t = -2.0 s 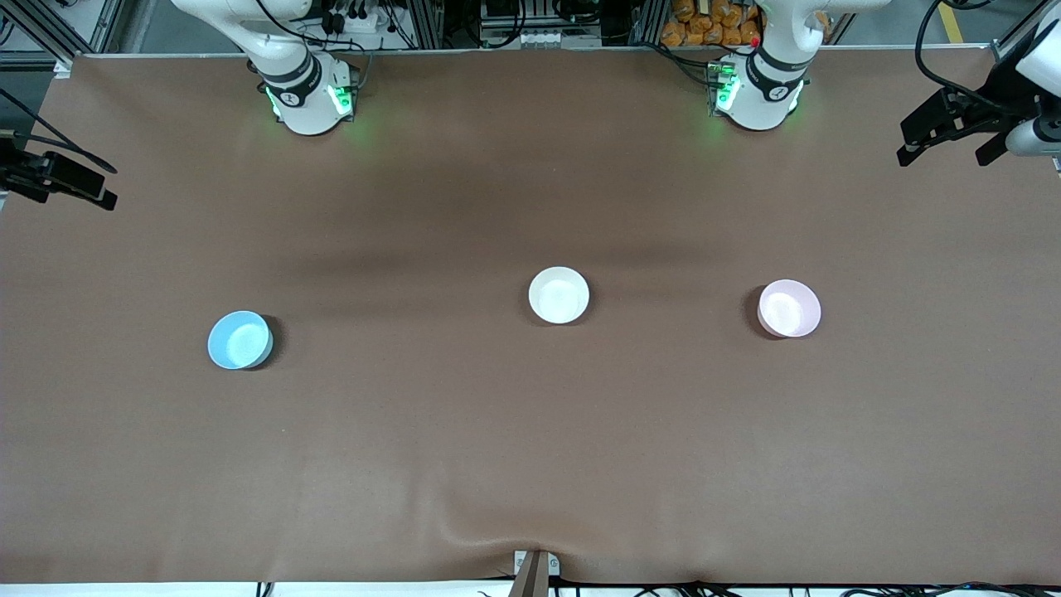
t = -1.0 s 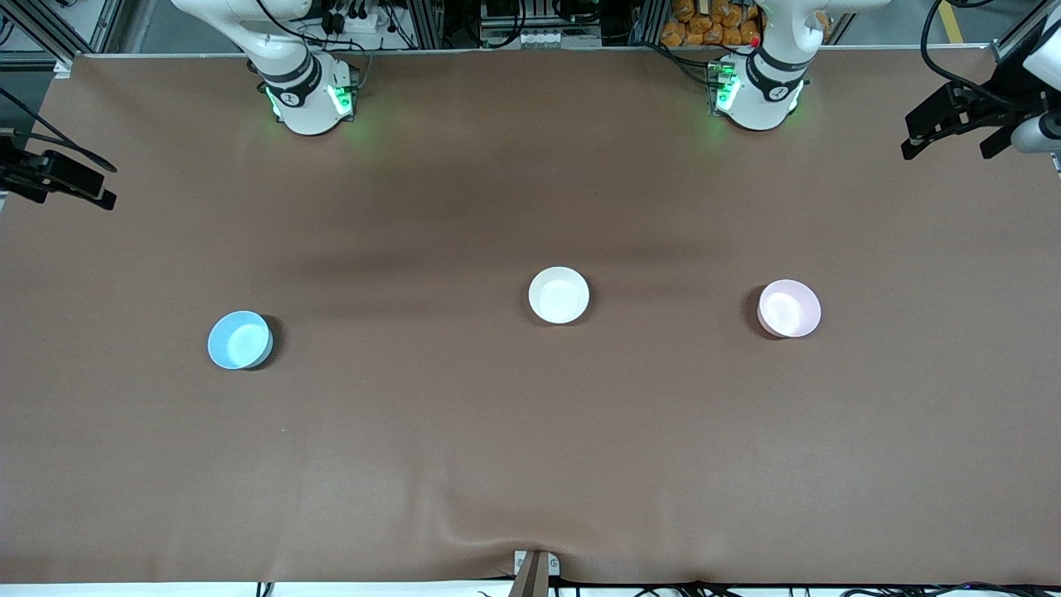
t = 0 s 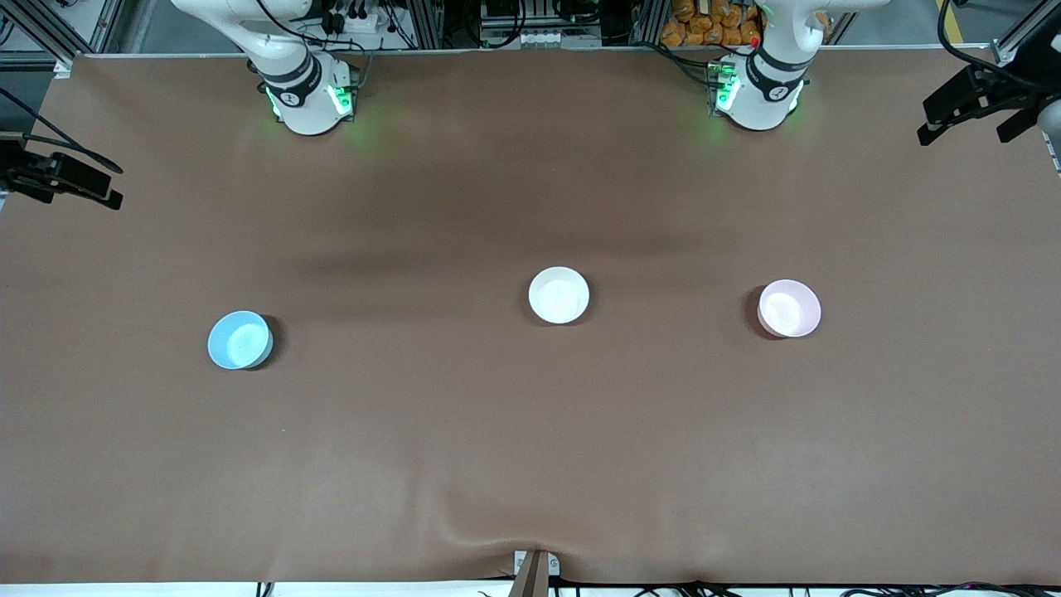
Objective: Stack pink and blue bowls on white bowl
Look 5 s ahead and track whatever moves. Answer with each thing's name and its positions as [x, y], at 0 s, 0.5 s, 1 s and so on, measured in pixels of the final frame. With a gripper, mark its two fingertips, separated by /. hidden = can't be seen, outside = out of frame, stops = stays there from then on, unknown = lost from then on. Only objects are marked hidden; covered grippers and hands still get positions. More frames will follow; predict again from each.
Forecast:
pink bowl: [789, 308] [789, 308] [789, 308] [789, 308] [789, 308] [789, 309] [790, 310] [753, 299] [678, 275] [601, 261] [564, 270]
robot's left gripper: [923, 141]/[996, 137] [916, 139]/[989, 136] [903, 162]/[973, 158] [879, 265]/[932, 257] [839, 301]/[881, 295] [817, 311]/[850, 306] [811, 312]/[833, 309] [812, 313]/[812, 313] [740, 287]/[741, 287] [621, 255]/[622, 255] [591, 273]/[592, 273]
robot's right gripper: [55, 197]/[118, 203] [56, 197]/[119, 202] [56, 197]/[119, 202] [59, 197]/[122, 202] [59, 197]/[122, 202] [63, 197]/[127, 202] [65, 197]/[128, 201] [65, 197]/[128, 201] [65, 197]/[128, 201] [78, 205]/[139, 209] [106, 233]/[162, 239]

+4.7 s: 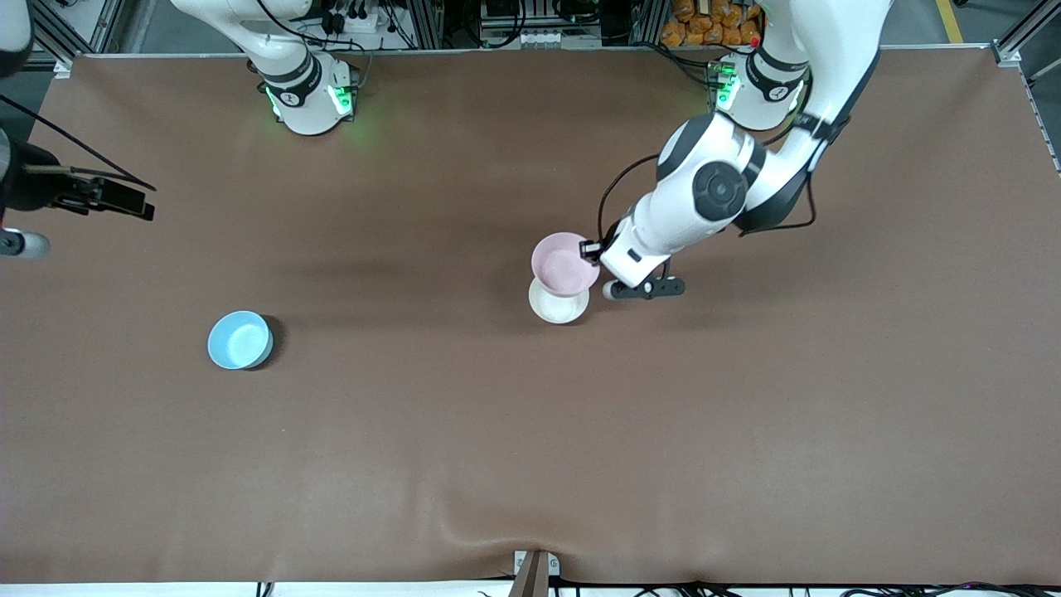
pink bowl: [565, 264] [562, 275] [560, 285] stops
blue bowl: [240, 340] [240, 340] [240, 340] [240, 340] [241, 340] [242, 337] [265, 327] [353, 312] [443, 296] [534, 279] [558, 277]
robot's left gripper: [594, 260]/[595, 260] [589, 276]/[590, 276] [586, 280]/[587, 280] [580, 281]/[587, 280] [625, 301]/[668, 296] [760, 258]/[824, 246] [859, 222]/[929, 213] [903, 210]/[973, 198] [902, 213]/[970, 200] [913, 215]/[981, 201] [914, 216]/[982, 202]
robot's right gripper: [90, 208]/[150, 213] [125, 266]/[178, 272] [160, 318]/[206, 325] [188, 336]/[229, 345] [202, 333]/[235, 342] [218, 337]/[221, 338] [225, 322]/[227, 322] [297, 312]/[299, 312] [436, 288]/[438, 288] [513, 270]/[515, 271] [538, 266]/[539, 267]

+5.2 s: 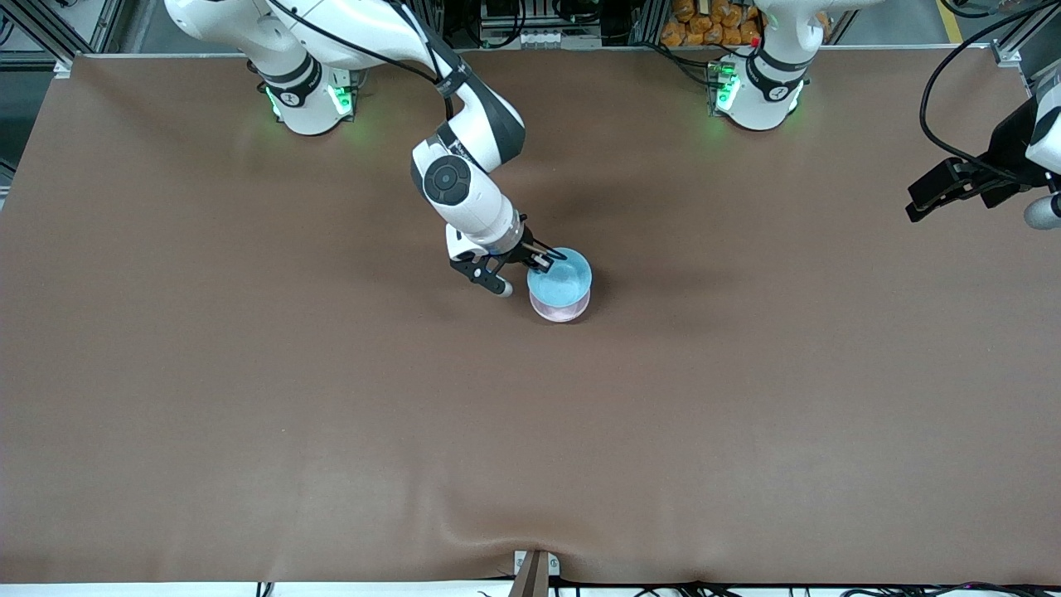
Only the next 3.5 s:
robot's left gripper: [914, 216]/[982, 202] [914, 216]/[982, 202] [914, 216]/[982, 203] [914, 217]/[982, 204] [919, 219]/[987, 205] [915, 227]/[982, 213] [888, 225]/[956, 215] [879, 224]/[947, 215]
robot's right gripper: [537, 268]/[539, 269] [535, 271]/[536, 272] [535, 274]/[537, 275] [528, 271]/[553, 286] [452, 284]/[493, 298] [331, 282]/[375, 289] [199, 275]/[249, 274] [73, 230]/[137, 227]

